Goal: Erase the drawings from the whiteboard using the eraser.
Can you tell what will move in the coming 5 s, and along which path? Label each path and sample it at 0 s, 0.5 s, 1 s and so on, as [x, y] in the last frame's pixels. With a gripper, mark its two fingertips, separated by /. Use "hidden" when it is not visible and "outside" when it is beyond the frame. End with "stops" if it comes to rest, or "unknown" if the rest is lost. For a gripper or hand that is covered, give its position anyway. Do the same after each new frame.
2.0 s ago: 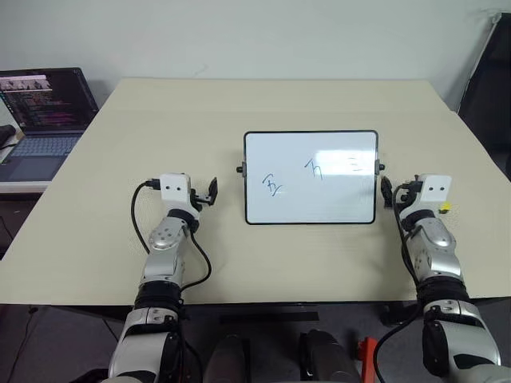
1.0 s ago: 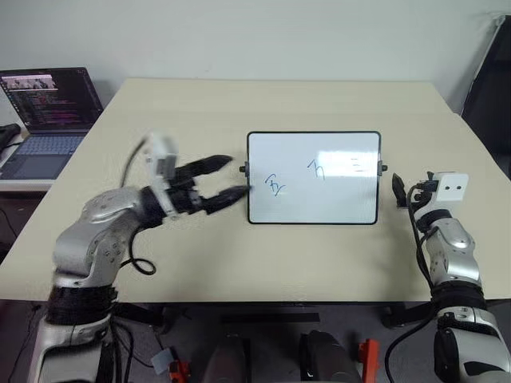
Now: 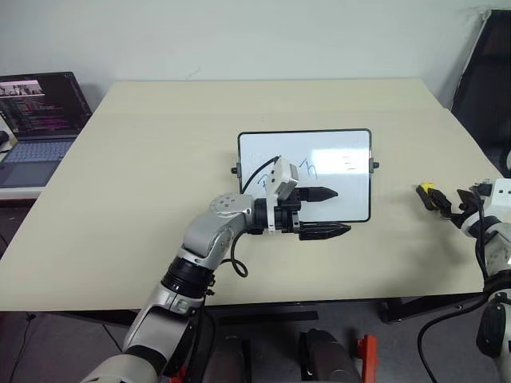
yellow and black eraser: [432, 197] [432, 197] [432, 197] [433, 195] [363, 182] [292, 168] [261, 168] [268, 180] [278, 183] [295, 167] [328, 171]
left gripper: [351, 227]/[339, 194] [350, 229]/[336, 196] [349, 227]/[333, 195] [349, 229]/[333, 197] [301, 224]/[283, 196] [254, 220]/[232, 196] [238, 214]/[215, 191] [240, 213]/[216, 189] [241, 213]/[219, 189] [244, 212]/[223, 186] [238, 204]/[218, 176]
right gripper: [428, 188]/[457, 189] [421, 195]/[449, 196] [422, 197]/[444, 196] [428, 199]/[443, 197] [358, 187]/[371, 180] [288, 175]/[299, 162] [259, 176]/[268, 162] [267, 187]/[273, 174] [278, 190]/[284, 177] [293, 174]/[302, 162] [325, 180]/[336, 166]

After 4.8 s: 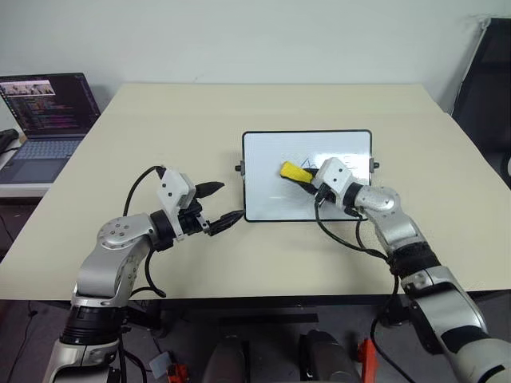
yellow and black eraser: [296, 173] [376, 168] [402, 184] [411, 186] [409, 184] [396, 172] [343, 142] [326, 152] [299, 183] [300, 174] [306, 172]
left gripper: [245, 211]/[224, 184] [228, 193]/[208, 164] [224, 194]/[205, 163] [227, 192]/[208, 161] [238, 187]/[220, 151] [244, 186]/[227, 148] [246, 188]/[228, 150] stops
right gripper: [292, 180]/[303, 168] [374, 180]/[386, 162] [400, 195]/[411, 178] [409, 196]/[419, 180] [407, 194]/[417, 178] [394, 183]/[405, 166] [341, 153]/[354, 142] [323, 162]/[337, 153] [296, 192]/[309, 182] [297, 183]/[310, 173] [304, 181]/[317, 172]

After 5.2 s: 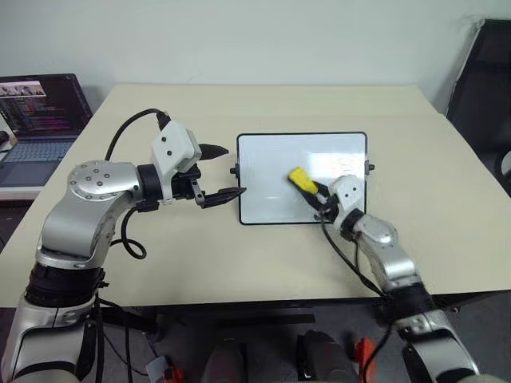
yellow and black eraser: [303, 181] [397, 193] [426, 165] [410, 156] [398, 148] [399, 168] [397, 177] [398, 181] [372, 147] [358, 155] [323, 177]
left gripper: [247, 189]/[229, 152] [242, 189]/[225, 152] [232, 190]/[216, 154] [232, 189]/[214, 153] [232, 187]/[215, 150] [232, 184]/[215, 146] [232, 186]/[214, 149] [232, 187]/[213, 150] [233, 186]/[215, 149] stops
right gripper: [300, 190]/[314, 181] [395, 205]/[406, 188] [424, 176]/[434, 158] [408, 166]/[420, 150] [396, 160]/[409, 145] [397, 179]/[408, 163] [395, 188]/[406, 172] [396, 191]/[406, 176] [370, 159]/[385, 148] [355, 166]/[370, 157] [321, 185]/[334, 177]

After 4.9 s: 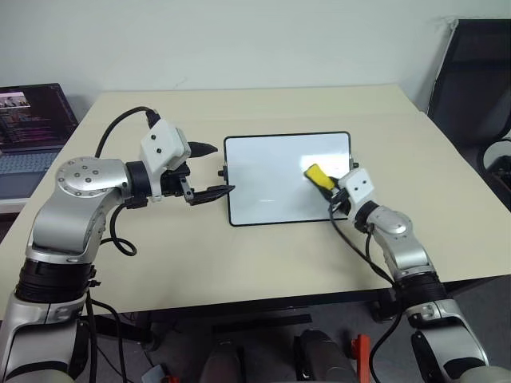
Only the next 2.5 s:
yellow and black eraser: [319, 177] [337, 176] [387, 186] [436, 196] hidden hidden
left gripper: [235, 187]/[218, 149] [236, 187]/[218, 149] [261, 199]/[247, 161] [286, 211]/[275, 173] [264, 199]/[247, 170] [220, 175]/[189, 162]
right gripper: [317, 186]/[330, 177] [335, 184]/[349, 175] [384, 192]/[398, 185] [432, 201]/[448, 196] [426, 196]/[449, 193] [401, 186]/[430, 186]

